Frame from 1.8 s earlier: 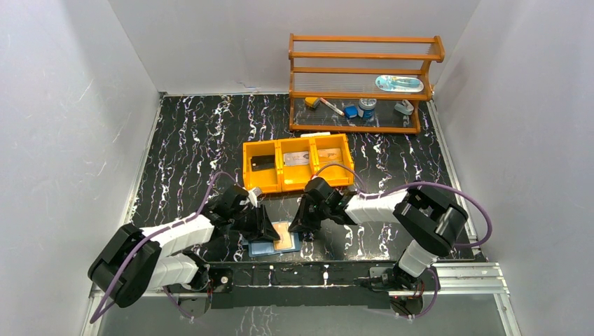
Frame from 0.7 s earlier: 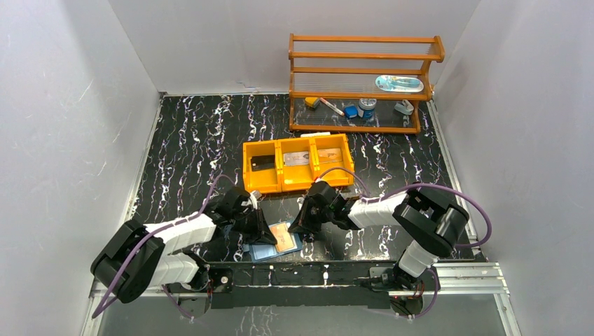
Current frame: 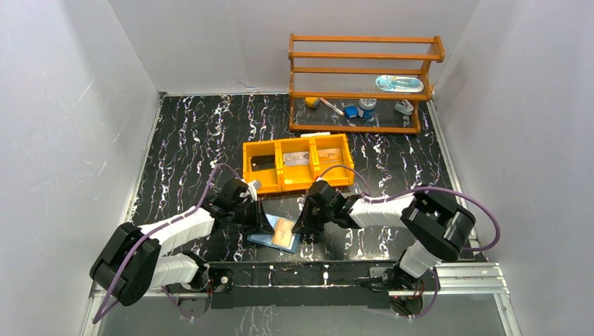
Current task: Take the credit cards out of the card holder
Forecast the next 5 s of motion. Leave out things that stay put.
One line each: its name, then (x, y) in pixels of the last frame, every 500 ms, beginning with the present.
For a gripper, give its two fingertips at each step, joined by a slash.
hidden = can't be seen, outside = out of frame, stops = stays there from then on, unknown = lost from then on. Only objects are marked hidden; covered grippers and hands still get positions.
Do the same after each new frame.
robot's left gripper: (275, 232)/(275, 232) (272, 234)/(277, 233) (276, 242)/(278, 241) (278, 244)/(280, 243) (276, 238)/(278, 238) (277, 238)/(277, 238) (277, 228)/(277, 228) (277, 227)/(277, 227) (275, 230)/(280, 229) (279, 239)/(279, 239) (280, 239)/(280, 239)

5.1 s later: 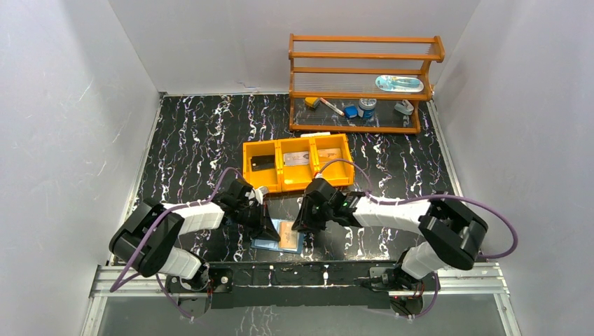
robot's left gripper: (280, 239)/(280, 239) (280, 239)/(280, 239) (279, 239)/(282, 238) (277, 239)/(280, 238) (277, 240)/(280, 238) (278, 240)/(278, 240) (272, 234)/(272, 234) (269, 233)/(272, 233) (273, 235)/(277, 234) (274, 235)/(274, 235) (269, 233)/(269, 233)
robot's right gripper: (293, 228)/(299, 229) (292, 235)/(296, 236) (289, 239)/(291, 239) (293, 235)/(297, 236) (292, 239)/(294, 239) (293, 240)/(294, 240) (289, 239)/(291, 240) stops

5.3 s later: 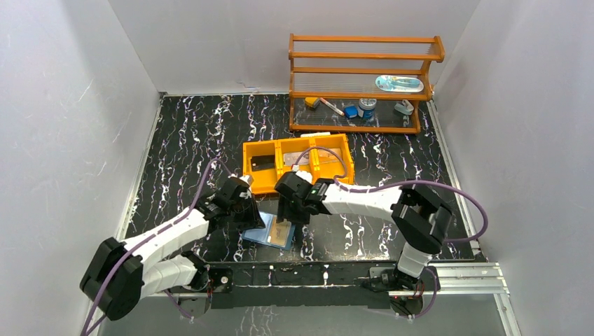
blue card holder with orange card: (269, 230) (269, 230) (269, 230) (269, 230) (266, 229) (258, 231) stops
robot's left gripper: (265, 226)/(265, 226) (252, 226)/(254, 225) (252, 230)/(255, 229) (254, 231)/(256, 230) (258, 223)/(269, 220) (262, 230)/(273, 228) (253, 231)/(263, 228) (249, 230)/(258, 228) (254, 232)/(260, 230) stops
robot's right gripper: (278, 221)/(293, 223) (272, 224)/(294, 226) (274, 226)/(294, 226) (279, 227)/(291, 227) (279, 225)/(288, 226) (273, 225)/(279, 226) stops

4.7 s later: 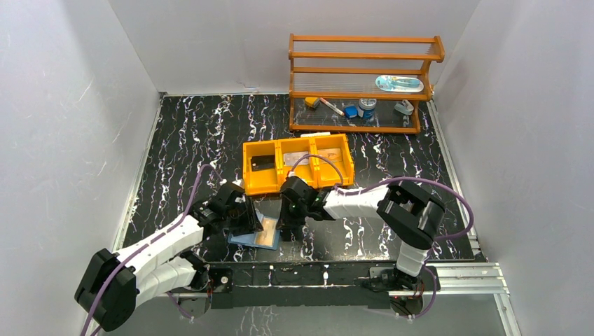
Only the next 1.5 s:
robot's left gripper: (256, 231)/(263, 229) (256, 229)/(266, 227) (253, 219)/(266, 217) (267, 222)/(277, 220)
robot's right gripper: (278, 227)/(278, 227) (279, 227)/(279, 227) (287, 223)/(290, 224) (276, 225)/(284, 226)

